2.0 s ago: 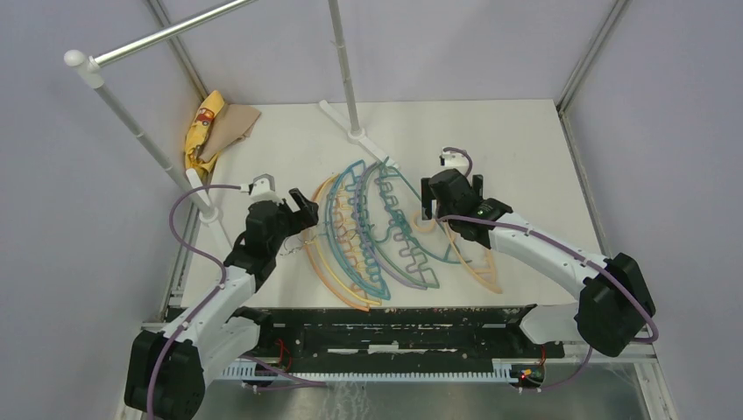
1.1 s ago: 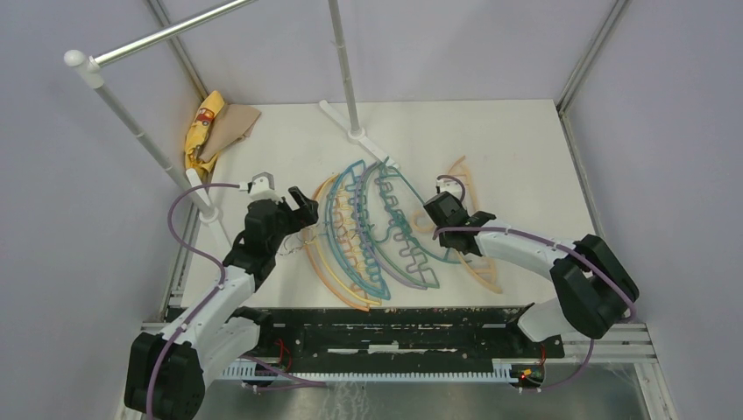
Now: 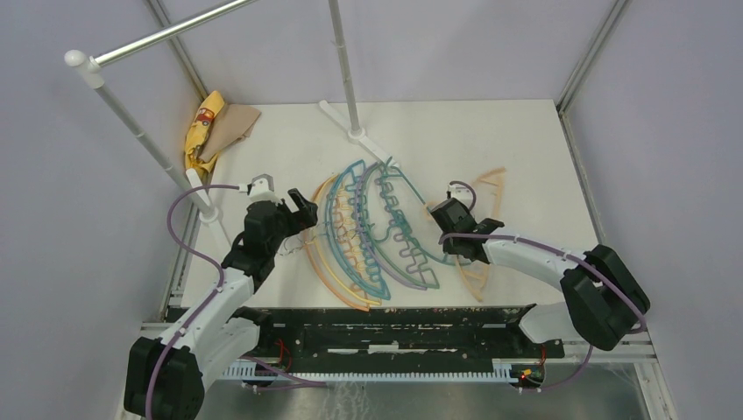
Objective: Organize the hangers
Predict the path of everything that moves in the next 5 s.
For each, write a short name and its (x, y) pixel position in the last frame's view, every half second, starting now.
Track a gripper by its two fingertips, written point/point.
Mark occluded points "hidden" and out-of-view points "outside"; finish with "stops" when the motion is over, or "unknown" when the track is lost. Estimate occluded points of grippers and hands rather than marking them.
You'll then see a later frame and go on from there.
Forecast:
pale orange plastic hanger: (476, 229) (451, 209) (396, 184) (370, 176) (369, 176) (338, 172) (290, 136) (264, 78) (245, 57) (251, 50) (252, 63)
left gripper: (293, 189)/(317, 207) (302, 187)/(331, 205) (351, 210)/(381, 228) (377, 219)/(398, 234) (372, 224)/(384, 231) (346, 220)/(354, 223) (305, 187)/(311, 187) (284, 126)/(291, 125) (265, 96)/(272, 94) (261, 83)/(274, 79) (245, 125)/(297, 105)
right gripper: (445, 240)/(452, 237) (432, 224)/(439, 229) (383, 194)/(389, 199) (357, 192)/(364, 197) (357, 194)/(368, 204) (385, 192)/(404, 208) (418, 206)/(440, 215) (423, 205)/(444, 211) (424, 204)/(445, 209) (423, 205)/(444, 209) (418, 212)/(438, 212)

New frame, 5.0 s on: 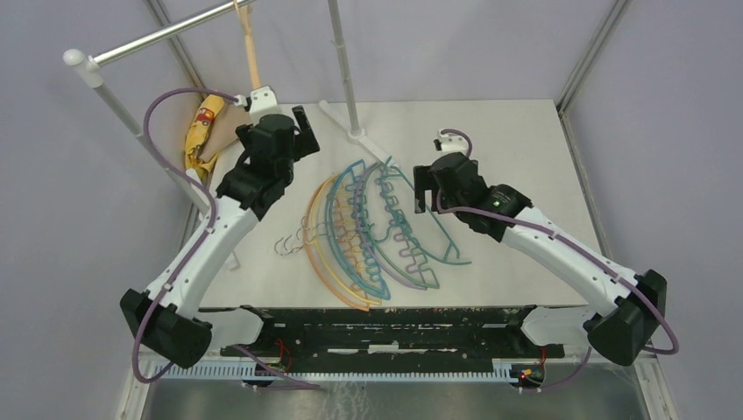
pale orange plastic hanger: (252, 64) (262, 67) (249, 72) (246, 74) (249, 74) (257, 73) (262, 71) (267, 70) (268, 68) (268, 64) (268, 61)
teal plastic hanger: (418, 220) (418, 220) (418, 220) (419, 218) (430, 203) (428, 181) (411, 177) (402, 183) (385, 185) (382, 190) (374, 191)
left gripper: (244, 128)/(298, 107) (247, 180)/(297, 160) (250, 181)/(301, 162) (252, 182)/(302, 165) (256, 183)/(303, 166) (321, 195)/(354, 200) (370, 208)/(395, 228) (376, 213)/(400, 233) (381, 220)/(403, 239) (379, 222)/(396, 237) (370, 232)/(379, 237)
right gripper: (418, 212)/(438, 212) (397, 215)/(412, 220) (395, 214)/(406, 219) (396, 217)/(403, 220) (409, 208)/(415, 212) (410, 188)/(415, 194) (397, 179)/(402, 185) (389, 181)/(393, 185) (375, 183)/(380, 187) (375, 194)/(378, 198) (374, 204)/(392, 215)

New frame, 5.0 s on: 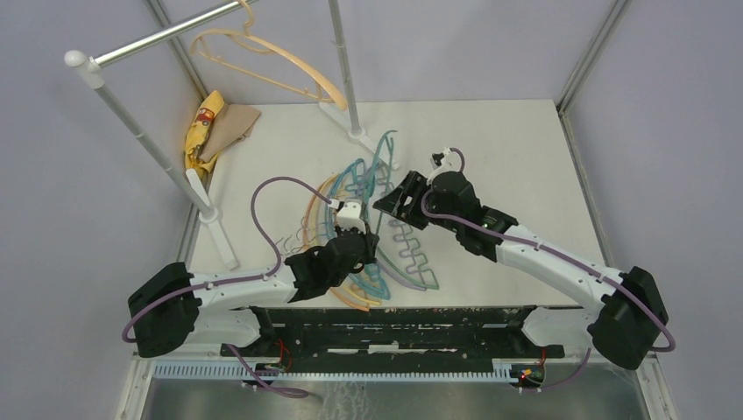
teal plastic hanger: (374, 191) (305, 174) (242, 151) (213, 94) (212, 68) (219, 49) (230, 59) (222, 65) (242, 60) (260, 63) (258, 62)
left gripper: (369, 233)/(377, 237) (325, 217)/(332, 217) (279, 195)/(286, 192) (258, 145)/(265, 142) (249, 114)/(256, 110) (244, 87)/(251, 84) (244, 88)/(251, 86) (235, 95)/(241, 93) (248, 81)/(255, 78) (261, 72)/(268, 69) (258, 68)/(265, 66)
right gripper: (374, 204)/(394, 216) (415, 207)/(440, 224) (419, 208)/(445, 225) (421, 203)/(445, 217) (424, 198)/(448, 212) (427, 193)/(451, 208) (430, 195)/(454, 209) (431, 198)/(454, 211) (429, 199)/(452, 211) (433, 201)/(457, 214) (437, 203)/(460, 214)

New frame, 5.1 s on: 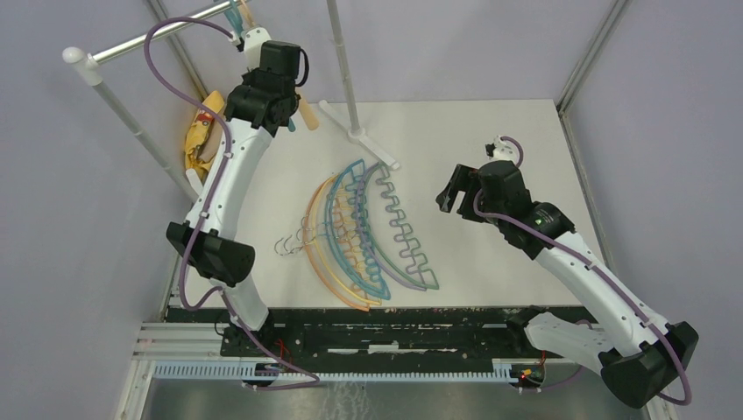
pale orange plastic hanger: (276, 63) (301, 53) (325, 43) (325, 41) (328, 36) (337, 32) (327, 45) (326, 48) (318, 50) (312, 52) (306, 52)
teal plastic hanger: (258, 61) (285, 55) (310, 47) (303, 46) (289, 53) (286, 58) (289, 54) (285, 58) (277, 61) stops
green wavy hanger: (396, 230) (396, 230) (396, 230) (396, 230) (396, 230) (396, 230) (396, 230) (396, 230) (396, 230) (387, 207) (364, 193)
left gripper: (258, 67)/(265, 65) (282, 58)/(289, 56) (307, 51)/(314, 48) (301, 55)/(329, 49) (278, 92)/(331, 82) (265, 154)/(308, 145) (278, 184)/(309, 177) (287, 195)/(310, 189) (300, 196)/(321, 206) (315, 194)/(339, 219) (334, 206)/(356, 228)
right gripper: (438, 203)/(461, 215) (439, 202)/(461, 214) (440, 200)/(462, 213) (438, 200)/(462, 212) (435, 206)/(459, 216) (418, 217)/(442, 222) (386, 222)/(407, 221) (369, 219)/(385, 217) (363, 218)/(373, 217) (362, 189)/(367, 193) (347, 168)/(351, 172)

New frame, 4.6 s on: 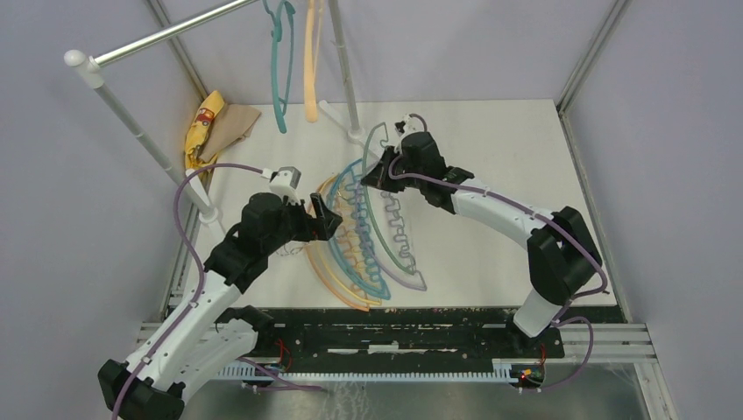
pale orange plastic hanger: (312, 52) (305, 52) (304, 52) (309, 52) (312, 52) (316, 52) (320, 51) (321, 50) (324, 46) (329, 45) (335, 46)
teal plastic hanger: (280, 61) (280, 61) (274, 61) (274, 61) (279, 61) (281, 61) (287, 58) (291, 56) (294, 55) (311, 52) (327, 49)
green wavy hanger: (384, 200) (361, 192) (351, 189) (317, 183) (263, 167) (238, 110) (247, 78) (258, 71) (269, 64) (294, 58) (311, 55)
left gripper: (316, 194)/(341, 218) (337, 208)/(358, 230) (344, 222)/(357, 236) (315, 224)/(322, 227) (277, 214)/(284, 212) (258, 160)/(265, 158) (256, 106)/(263, 103) (258, 79)/(265, 77) (267, 67)/(274, 65) (290, 61)/(297, 59) (304, 59)/(322, 58)
right gripper: (361, 180)/(366, 184) (345, 166)/(349, 170) (340, 164)/(344, 168) (362, 171)/(377, 182) (393, 187)/(418, 200) (410, 197)/(434, 208) (419, 194)/(444, 204) (423, 191)/(448, 202) (427, 193)/(452, 205) stops

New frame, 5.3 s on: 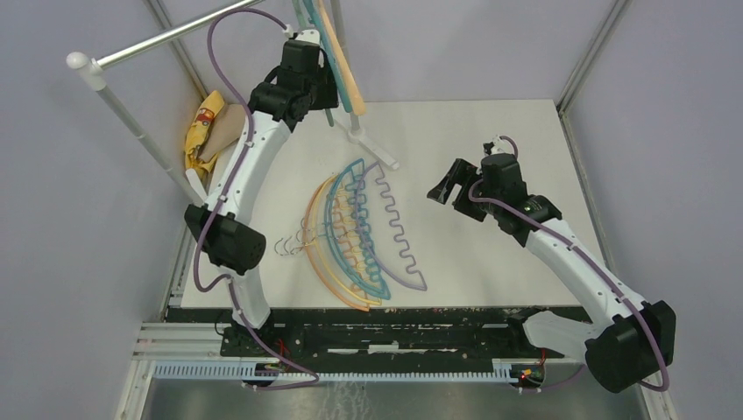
pale orange plastic hanger: (338, 46) (334, 44) (336, 42) (338, 42) (337, 40) (339, 36) (335, 37) (330, 34) stops
teal plastic hanger: (329, 49) (323, 48) (323, 45) (327, 44) (322, 44) (321, 38) (313, 39) (313, 38) stops
green wavy hanger: (312, 53) (292, 58) (304, 57) (304, 55) (305, 51) (306, 51) (297, 48) stops
purple wavy hanger: (384, 231) (384, 231) (384, 231) (384, 231) (386, 230) (386, 222) (358, 179) (344, 174) (350, 170) (285, 161) (233, 135)
left gripper: (302, 60)/(333, 60) (283, 116)/(318, 109) (279, 172)/(307, 163) (285, 185)/(310, 179) (292, 185)/(314, 188) (308, 183)/(327, 210) (324, 196)/(344, 222) (348, 213)/(361, 235) (344, 222)/(351, 232) (292, 212)/(299, 211) (259, 185)/(266, 182)
right gripper: (427, 195)/(454, 208) (424, 202)/(452, 211) (383, 224)/(408, 224) (357, 225)/(375, 224) (353, 218)/(364, 218) (359, 201)/(365, 205) (341, 152)/(346, 156) (330, 149)/(335, 153) (340, 147)/(344, 152) (362, 163)/(389, 178) (402, 184)/(429, 194)

